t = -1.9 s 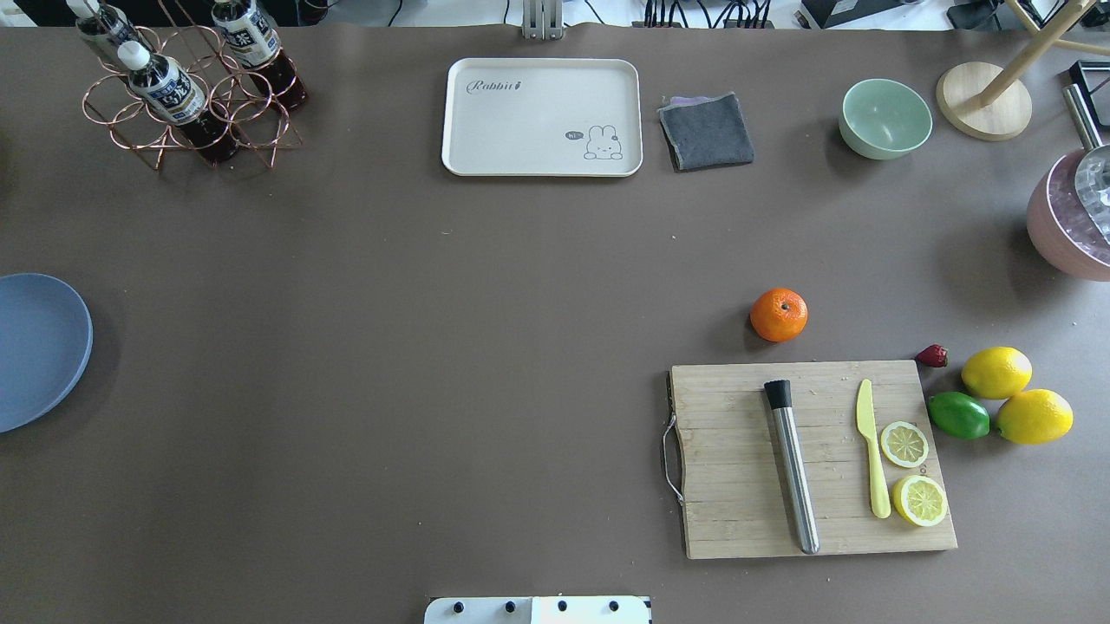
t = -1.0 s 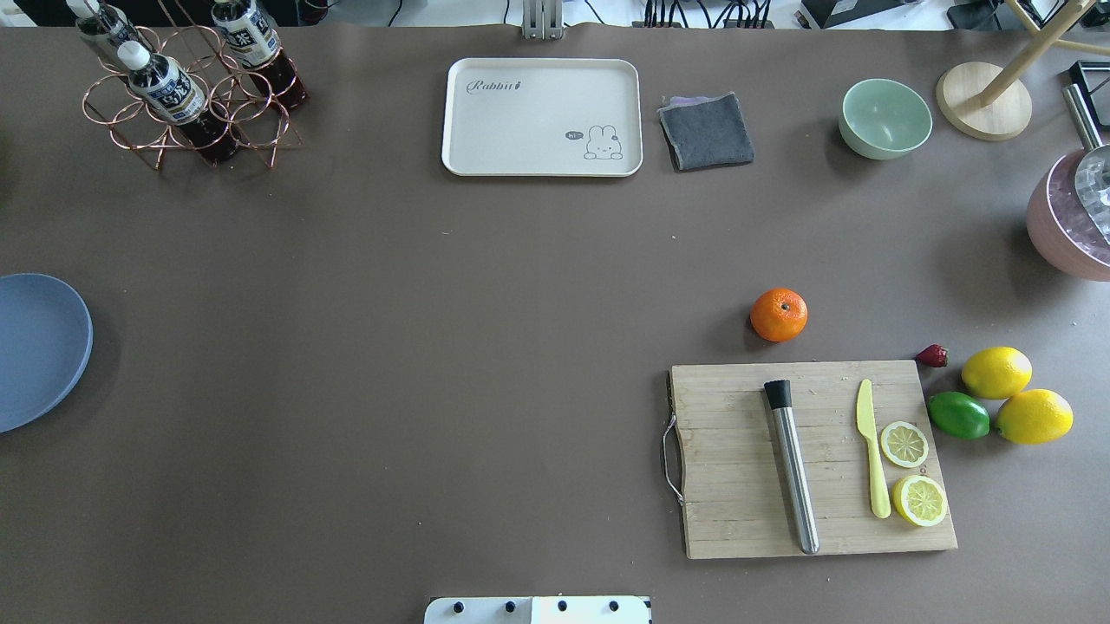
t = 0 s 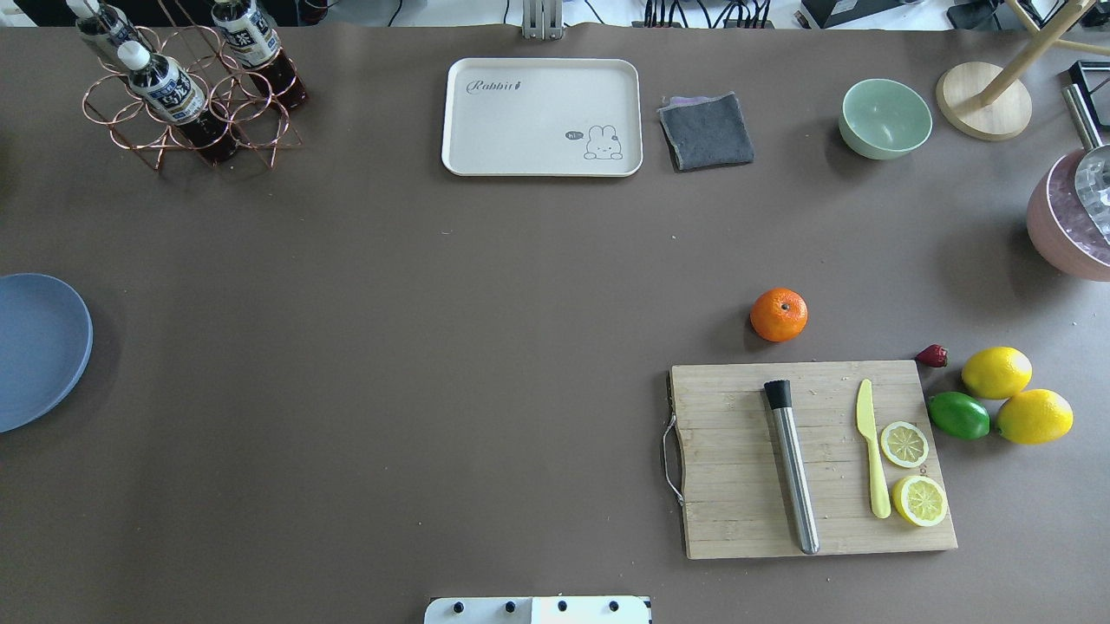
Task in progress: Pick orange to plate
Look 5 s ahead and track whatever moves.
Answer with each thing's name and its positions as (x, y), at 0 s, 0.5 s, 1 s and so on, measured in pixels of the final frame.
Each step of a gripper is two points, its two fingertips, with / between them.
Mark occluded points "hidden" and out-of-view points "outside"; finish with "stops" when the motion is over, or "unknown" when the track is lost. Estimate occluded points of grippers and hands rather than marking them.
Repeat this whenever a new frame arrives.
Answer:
blue plate: (3, 354) (3, 354) (5, 354) (7, 355) (14, 353) (59, 334) (200, 282) (378, 311) (453, 343) (528, 375) (538, 381)
robot's left gripper: outside outside outside outside outside outside (118, 282)/(120, 281) (306, 323)/(308, 322) (425, 377)/(427, 376) (459, 388)/(461, 387) (457, 390)/(460, 390)
robot's right gripper: outside outside outside outside outside outside (1037, 236)/(1099, 225) (859, 258)/(923, 252) (786, 290)/(849, 282) (765, 302)/(827, 294) (753, 309)/(814, 301)

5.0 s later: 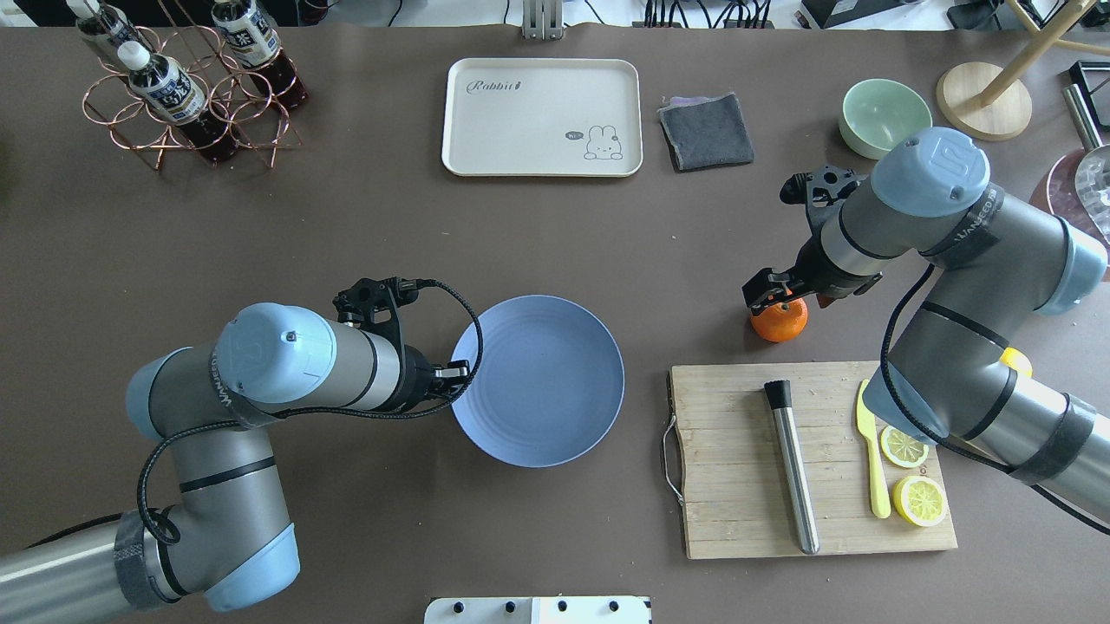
orange: (779, 315) (779, 315) (779, 315) (777, 314) (759, 301) (689, 294) (586, 356) (553, 381) (542, 393) stops
robot's left gripper: (457, 390)/(460, 390) (457, 391)/(459, 391) (456, 392)/(459, 391) (446, 392)/(469, 387) (422, 378)/(477, 365) (350, 352)/(410, 342) (272, 327)/(332, 324) (253, 319)/(313, 317) stops
robot's right gripper: (754, 309)/(815, 301) (747, 313)/(808, 305) (750, 317)/(811, 309) (753, 318)/(802, 311) (734, 304)/(783, 297) (662, 294)/(712, 291) (554, 355)/(608, 355) (515, 389)/(569, 388) (513, 393)/(567, 391) (515, 395)/(569, 394) (531, 368)/(598, 367)

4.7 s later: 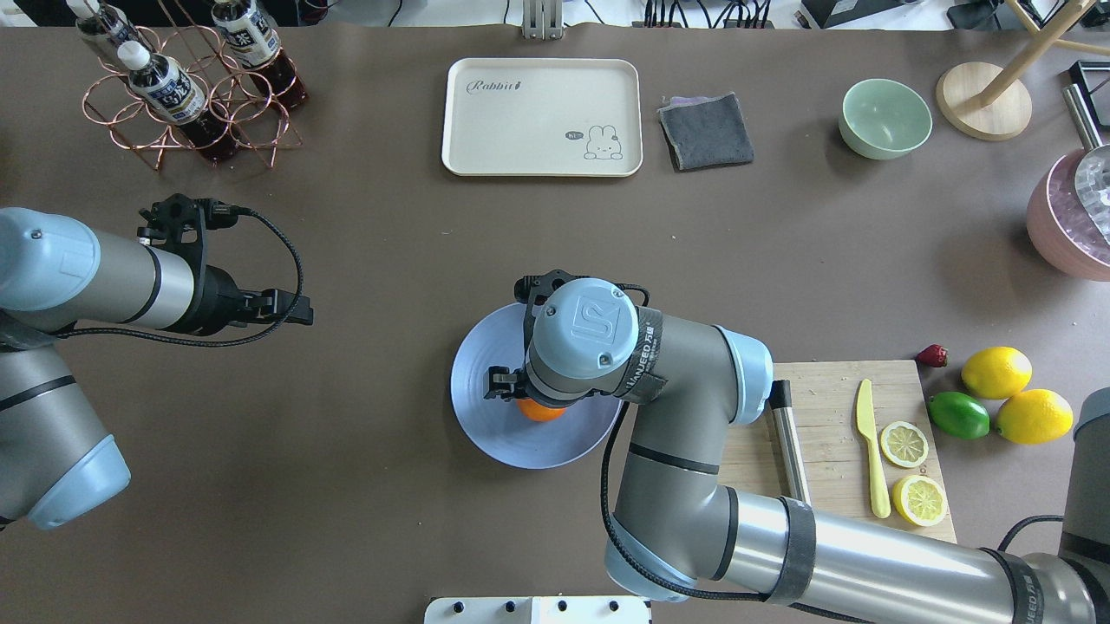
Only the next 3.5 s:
robot's left gripper: (254, 319)/(313, 317) (215, 308)/(276, 305) (32, 298)/(94, 300) outside outside outside outside outside
robot's right gripper: (508, 393)/(574, 390) (601, 334)/(668, 333) (861, 268)/(924, 259) outside outside outside stops

